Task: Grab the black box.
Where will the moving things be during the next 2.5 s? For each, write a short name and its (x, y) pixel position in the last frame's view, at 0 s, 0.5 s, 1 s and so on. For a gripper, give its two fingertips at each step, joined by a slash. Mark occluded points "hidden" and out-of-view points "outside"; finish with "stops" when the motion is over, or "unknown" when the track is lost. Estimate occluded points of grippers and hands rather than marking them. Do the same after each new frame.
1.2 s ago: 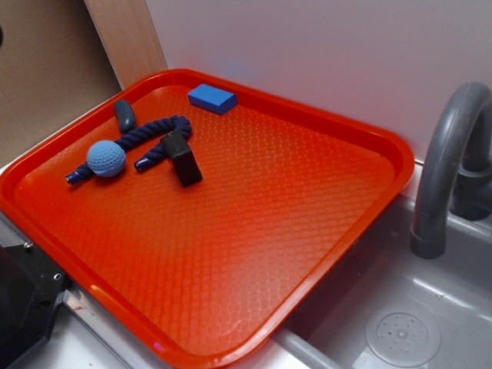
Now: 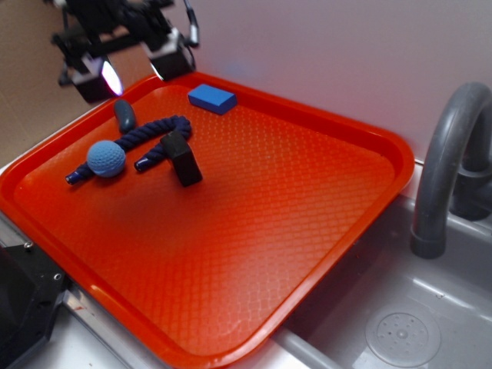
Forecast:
black box: (181, 158) (181, 158) (181, 158) (172, 144) (145, 49) hidden
robot's right gripper: (121, 95)/(178, 77) (132, 130)/(190, 113) (151, 169)/(203, 154) (164, 177)/(201, 170) (161, 65)/(196, 65) outside

